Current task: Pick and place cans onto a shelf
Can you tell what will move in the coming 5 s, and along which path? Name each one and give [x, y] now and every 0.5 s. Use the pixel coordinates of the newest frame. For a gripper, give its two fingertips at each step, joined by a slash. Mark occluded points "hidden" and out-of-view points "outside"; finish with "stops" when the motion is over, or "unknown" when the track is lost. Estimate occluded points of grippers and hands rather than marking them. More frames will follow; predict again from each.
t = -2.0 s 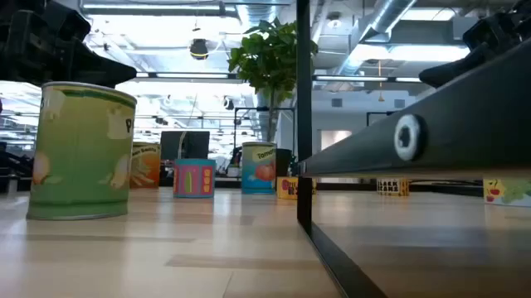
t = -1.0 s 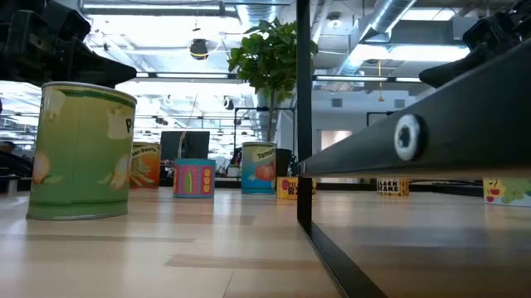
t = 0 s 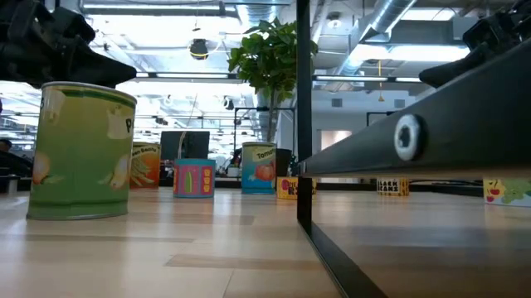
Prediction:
orange green beans can: [144, 165] [144, 165] [144, 165] [144, 165] [144, 165] [144, 165] [144, 165] [144, 165] [144, 165] [151, 156] [167, 135]
robot's left gripper: [135, 74]/[135, 74] [141, 77]/[141, 76] [145, 80]/[145, 80] [145, 83]/[146, 83] [145, 63]/[145, 62] [149, 9]/[149, 9] [156, 87]/[156, 87] [165, 109]/[165, 109] [161, 129]/[166, 128] [155, 150]/[165, 149] [159, 150]/[160, 150]
robot's right gripper: [421, 79]/[417, 82] [421, 79]/[417, 82] [419, 74]/[416, 79] [412, 62]/[410, 68] outside outside [424, 0]/[421, 6] [421, 5]/[418, 11] [416, 16]/[413, 22] [414, 21]/[412, 27] [413, 24]/[411, 29]

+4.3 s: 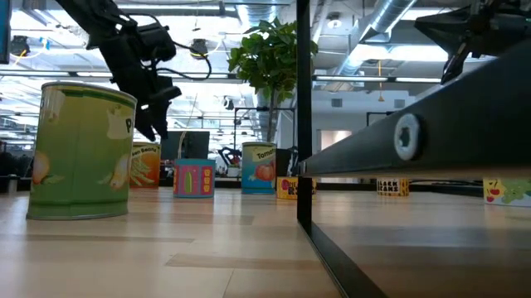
orange green beans can: [144, 165] [161, 144] [177, 123] [210, 96] [311, 44] [411, 3] [429, 23] [430, 43] [435, 52] [447, 53] [473, 50]
robot's left gripper: [155, 141]/[165, 140] [154, 153]/[162, 153] [172, 132]/[172, 132] [202, 62]/[202, 62] outside outside outside outside outside outside outside
robot's right gripper: [414, 21]/[412, 27] [414, 22]/[411, 27] [412, 25]/[410, 30] [411, 31]/[409, 36] [412, 28]/[410, 33] [414, 24]/[412, 30] [413, 34]/[410, 39] [415, 31]/[413, 36] [415, 32]/[412, 37] stops

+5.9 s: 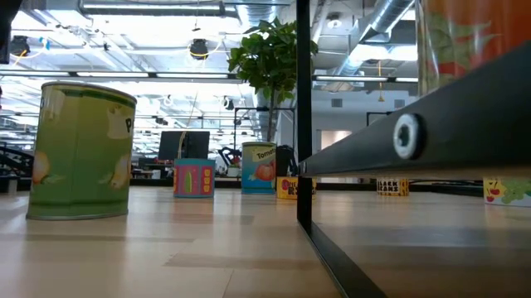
green pears can: [82, 151] [90, 149] [100, 147] [342, 161] [350, 162] stops
pink and blue corn can: [194, 178] [194, 178] [194, 178] [194, 178] [206, 178] [257, 179] [263, 180] stops
blue tomato can: [259, 168] [259, 168] [259, 168] [259, 168] [259, 168] [259, 168] [259, 168] [282, 169] [301, 169] [313, 169] [323, 169]
yellow pineapple rings can: [296, 188] [296, 188] [296, 188] [296, 188] [296, 188] [304, 188] [319, 188] stops
robot's left gripper: outside outside [75, 140]/[75, 140] [152, 109]/[152, 109] [127, 170]/[127, 170] [209, 157]/[209, 157] [202, 143]/[202, 143] [260, 159]/[260, 159] [258, 162]/[258, 162] [296, 157]/[296, 157] [321, 152]/[321, 152]
robot's right gripper: outside [432, 0]/[428, 7] [425, 6]/[422, 13] stops

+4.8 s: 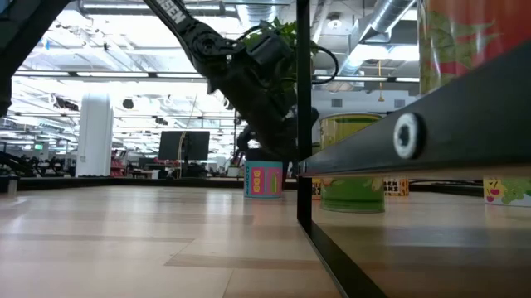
pink and blue corn can: [263, 180] [263, 180] [263, 180] [263, 180] [263, 180] [289, 180] [305, 180] hidden hidden hidden hidden
yellow pineapple rings can: [319, 188] [319, 188] [319, 188] [319, 188] [319, 188] hidden hidden hidden [396, 190] stops
robot's left gripper: [298, 161]/[298, 161] [307, 142]/[307, 142] [219, 156]/[219, 156] [207, 176]/[207, 176] [215, 171]/[215, 171] [270, 180]/[270, 180] [278, 165]/[278, 165] [286, 172]/[286, 172] [322, 158]/[322, 158] [234, 127]/[234, 127] [185, 120]/[185, 120]
robot's right gripper: [427, 6]/[423, 12] [427, 6]/[423, 12] [427, 9]/[423, 16] [426, 12]/[422, 18] [426, 12]/[422, 18] [431, 6]/[426, 13] [433, 4]/[429, 11] [433, 4]/[428, 11] outside/[430, 7] [421, 0]/[420, 5] [395, 70]/[396, 71]

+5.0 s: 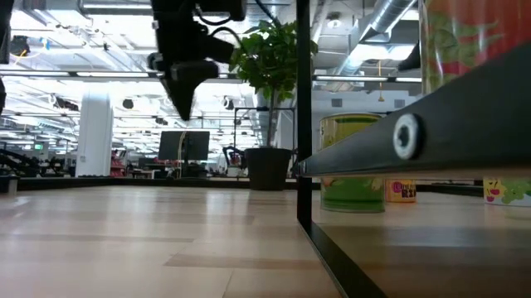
yellow pineapple rings can: [396, 190] [396, 190] [396, 190] [396, 190] [396, 190] [399, 190] [448, 194] stops
black beans can: hidden hidden hidden [413, 183] [424, 184] [424, 184] hidden hidden hidden hidden hidden
robot's left gripper: [185, 120]/[185, 120] [167, 137]/[167, 137] [167, 138]/[167, 138] [173, 137]/[173, 137] [181, 133]/[181, 133] stops
robot's right gripper: [395, 70]/[396, 71] [373, 135]/[374, 135] [374, 166]/[375, 166] [388, 173]/[388, 173] [356, 134]/[356, 135] [339, 163]/[339, 164] [366, 148]/[366, 149] [361, 97]/[362, 99] [442, 57]/[441, 58] outside outside

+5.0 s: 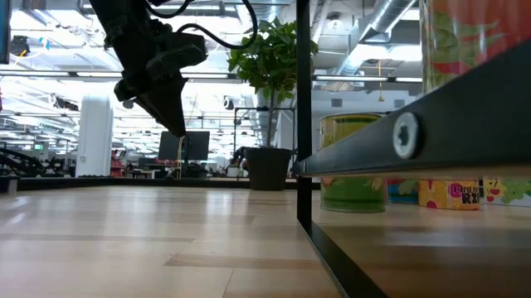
orange green beans can: [488, 48] [451, 54] [405, 63] [396, 65] stops
blue tomato can: [402, 170] [402, 170] [402, 170] [402, 170] [402, 170] [402, 170] [402, 170] [402, 170] hidden [526, 18] hidden
robot's right gripper: outside outside [486, 22]/[482, 26] [474, 64]/[472, 65] [408, 71]/[407, 73] [400, 124]/[396, 124] [405, 140]/[403, 142] [399, 147]/[399, 149] [394, 115]/[394, 116] [469, 8]/[469, 8] outside

